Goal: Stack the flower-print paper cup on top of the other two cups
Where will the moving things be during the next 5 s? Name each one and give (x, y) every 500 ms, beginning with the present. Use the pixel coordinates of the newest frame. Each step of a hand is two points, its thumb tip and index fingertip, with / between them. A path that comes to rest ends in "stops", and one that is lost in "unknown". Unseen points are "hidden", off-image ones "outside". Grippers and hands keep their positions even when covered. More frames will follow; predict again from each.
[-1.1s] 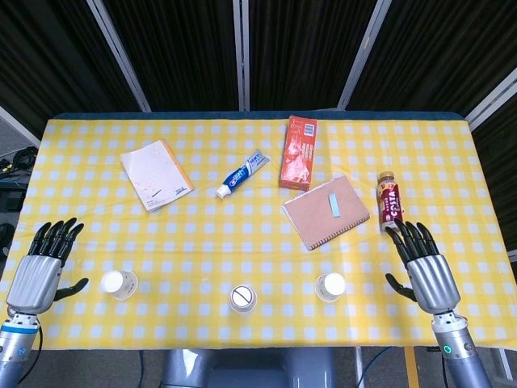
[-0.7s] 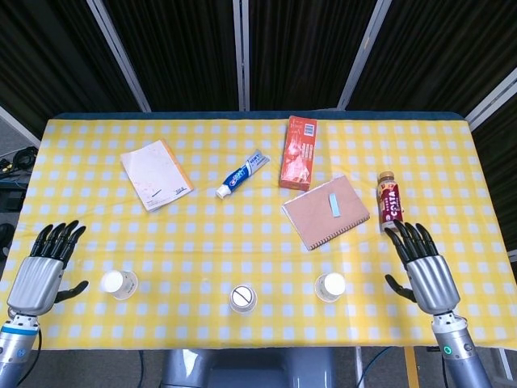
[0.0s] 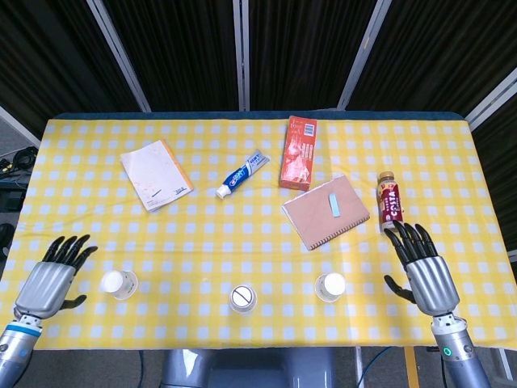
white paper cup: (120, 284) (120, 283) (127, 280) (152, 280) (198, 291) (218, 297) stops
left robot hand: (86, 297)/(97, 247) (109, 292)/(121, 256) (117, 288)/(126, 264) (141, 289)/(152, 266) (188, 297)/(202, 276) (207, 302)/(223, 281) (202, 304)/(227, 263) (146, 282)/(157, 234) (107, 274)/(108, 220) stops
right robot hand: (385, 276)/(385, 230) (384, 276)/(384, 230) (384, 276)/(384, 230) (389, 274)/(390, 227) (397, 269)/(401, 221) (400, 266)/(407, 218) (402, 266)/(410, 217) (390, 280)/(391, 232) (368, 301)/(357, 256) (347, 303)/(333, 265) (340, 296)/(329, 266)

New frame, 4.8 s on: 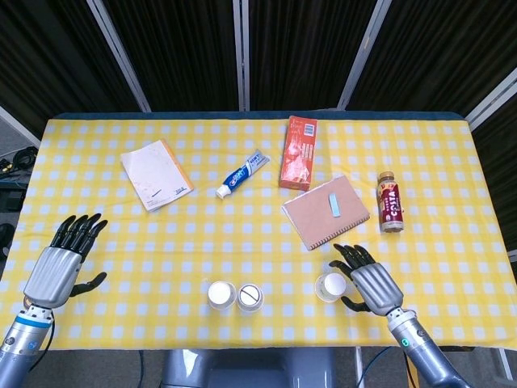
flower-print paper cup: (330, 287) (329, 287) (320, 283) (285, 274) (250, 276) (237, 291) (231, 293) stops
left robot hand: (106, 274)/(107, 221) (106, 273)/(108, 220) (105, 271)/(106, 218) (103, 270)/(103, 217) (101, 269)/(100, 215) stops
right robot hand: (342, 297)/(330, 264) (339, 295)/(328, 267) (330, 292)/(320, 268) (297, 283)/(284, 259) (265, 286)/(248, 261) (251, 299)/(233, 275) (244, 301)/(227, 277) (244, 300)/(227, 276) (246, 301)/(229, 277) (254, 299)/(233, 270) (260, 297)/(238, 263)

